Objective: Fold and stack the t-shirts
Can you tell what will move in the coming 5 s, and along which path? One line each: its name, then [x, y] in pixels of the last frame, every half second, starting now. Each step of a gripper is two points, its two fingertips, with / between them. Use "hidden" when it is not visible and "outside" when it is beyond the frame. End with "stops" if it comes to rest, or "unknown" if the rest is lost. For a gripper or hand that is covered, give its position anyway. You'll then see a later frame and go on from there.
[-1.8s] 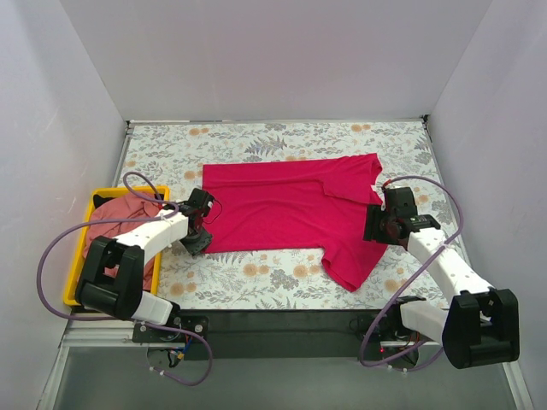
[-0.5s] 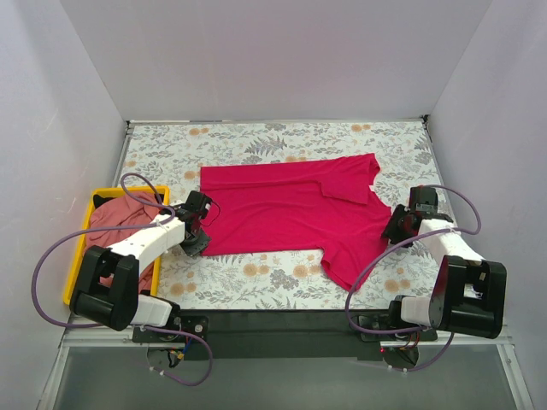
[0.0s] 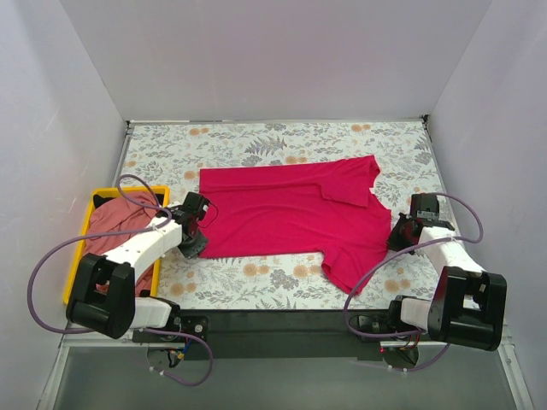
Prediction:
crimson t-shirt: [297, 215] [297, 219] [297, 211] [297, 205] [297, 204] [297, 203] [297, 202] [297, 202] [297, 202] [296, 200] [294, 197]
robot's left gripper: [196, 255]/[197, 253] [190, 252]/[192, 251] [190, 231]/[192, 229] [192, 222]/[194, 221] [193, 218]/[195, 217] [194, 211]/[195, 209] [183, 211]/[201, 197] [224, 224]/[246, 214] [265, 233]/[289, 226] [258, 228]/[281, 220] [216, 217]/[237, 206]
robot's right gripper: [389, 246]/[389, 246] [395, 240]/[395, 240] [393, 219]/[393, 219] [390, 211]/[390, 211] [388, 210]/[388, 210] [388, 210]/[388, 210] [382, 198]/[395, 203] [363, 236]/[375, 242] [354, 244]/[363, 250] [358, 227]/[358, 227] [352, 183]/[352, 183]

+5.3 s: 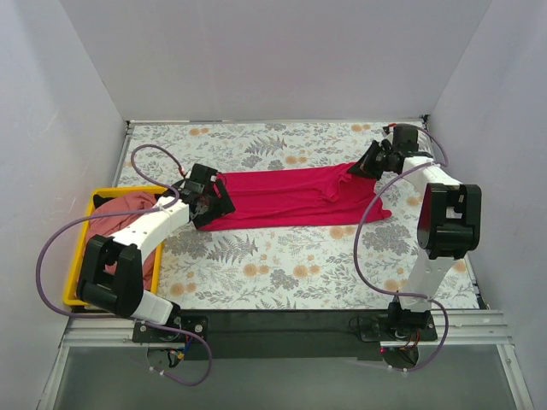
robot's left gripper: [211, 222]/[232, 211] [206, 226]/[227, 216] [202, 230]/[223, 219] [202, 228]/[222, 217] [194, 228]/[207, 220] [193, 234]/[205, 227] [192, 235]/[205, 228] [193, 236]/[205, 228] [199, 212]/[211, 205] [201, 221]/[213, 214] [200, 218]/[213, 211]
robot's right gripper: [348, 171]/[348, 171] [347, 170]/[347, 170] [348, 164]/[349, 165] [341, 170]/[353, 176] [284, 195]/[294, 186] [268, 213]/[272, 204] [269, 208]/[269, 208] [272, 196]/[273, 193] [296, 187]/[301, 182] [321, 195]/[328, 186] [324, 198]/[330, 189]

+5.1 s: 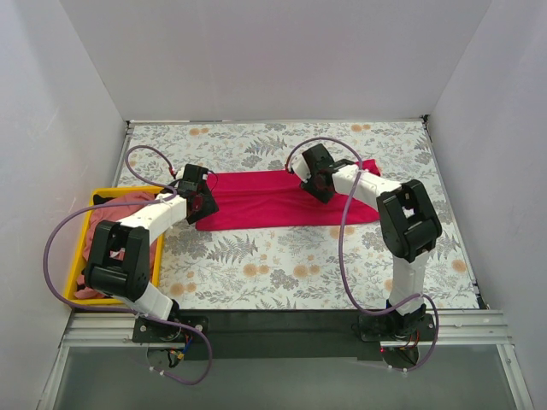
robot's left gripper: [200, 218]/[213, 211] [199, 218]/[212, 211] [199, 218]/[212, 211] [199, 218]/[213, 211] [200, 217]/[213, 210] [200, 225]/[213, 218] [199, 226]/[209, 220] [198, 237]/[207, 231] stops
robot's right gripper: [324, 198]/[330, 190] [324, 184]/[324, 184] [326, 179]/[326, 179] [334, 181]/[344, 175] [377, 211]/[393, 223] [380, 211]/[388, 224] [392, 219]/[392, 219] [396, 221]/[396, 221] [396, 218]/[399, 222] stops

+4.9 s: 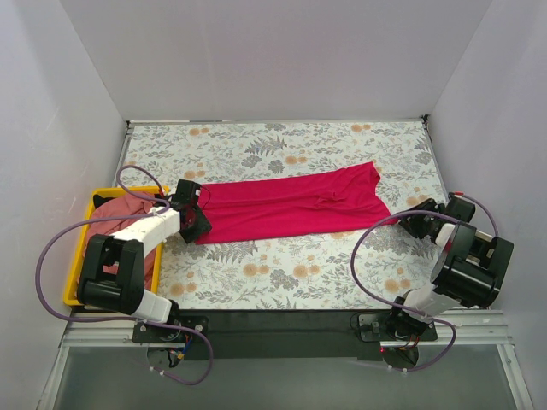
robot's left gripper: [197, 239]/[206, 233] [197, 239]/[206, 233] [197, 240]/[204, 236] [199, 241]/[207, 235] [190, 248]/[211, 234] [213, 227]/[238, 220] [283, 190]/[305, 198] [313, 187]/[331, 201] [322, 195]/[336, 209] [327, 198]/[336, 208] [331, 202]/[334, 205]
robot's right gripper: [397, 214]/[401, 221] [396, 220]/[396, 220] [404, 210]/[404, 210] [405, 220]/[405, 220] [412, 210]/[419, 218] [369, 178]/[379, 182] [351, 175]/[359, 179] [349, 179]/[355, 182] [347, 184]/[351, 186] [349, 183]/[349, 183] [349, 182]/[349, 182]

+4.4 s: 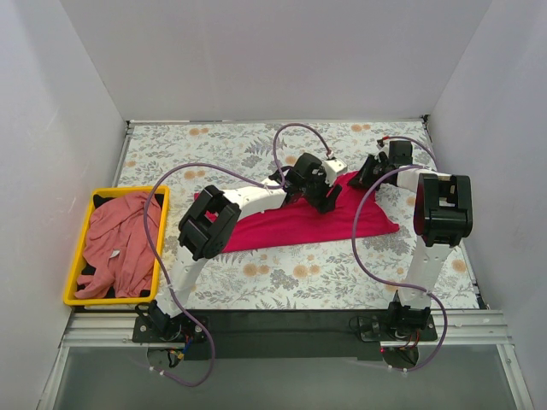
robot's left gripper: [326, 198]/[336, 209] [330, 201]/[334, 205] [330, 206]/[331, 207] [330, 206]/[331, 208] [329, 206]/[330, 208] [329, 208]/[330, 209] [325, 202]/[326, 203] [310, 195]/[313, 197] [300, 188]/[306, 189] [300, 184]/[315, 186] [306, 191]/[309, 192]
robot's right gripper: [349, 183]/[349, 183] [349, 183]/[349, 183] [349, 178]/[349, 178] [348, 177]/[348, 178] [356, 177]/[356, 177] [357, 186]/[357, 186] [352, 176]/[352, 176] [343, 173]/[346, 176] [340, 165]/[347, 169] [338, 178]/[346, 182] [337, 194]/[344, 197]

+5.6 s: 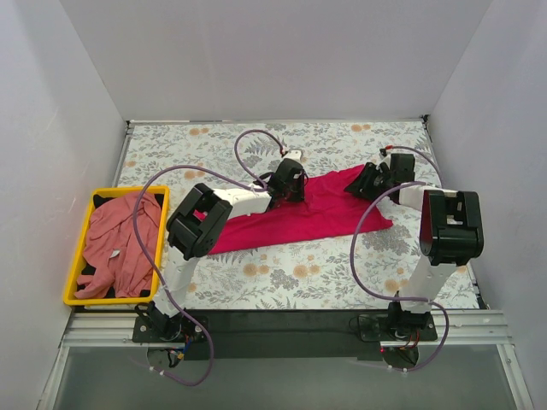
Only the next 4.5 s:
crimson t-shirt: [291, 213] [290, 213] [290, 209] [294, 212] [295, 232] [295, 232] [299, 216] [305, 202] [305, 204] [311, 211]
robot's left gripper: [298, 193]/[304, 193] [272, 178]/[285, 178] [245, 205]/[255, 205] [287, 249]/[304, 248] [274, 240]/[298, 236] [220, 222]/[242, 216] [207, 216]/[230, 210] [237, 227]/[257, 223] [266, 245]/[284, 243] [242, 238]/[261, 233]
robot's right gripper: [345, 189]/[352, 193] [346, 209]/[353, 214] [346, 197]/[353, 202] [334, 164]/[340, 168] [324, 166]/[331, 168] [318, 203]/[326, 204] [319, 172]/[326, 173] [324, 200]/[330, 199] [327, 265]/[331, 264] [343, 274]/[351, 273]

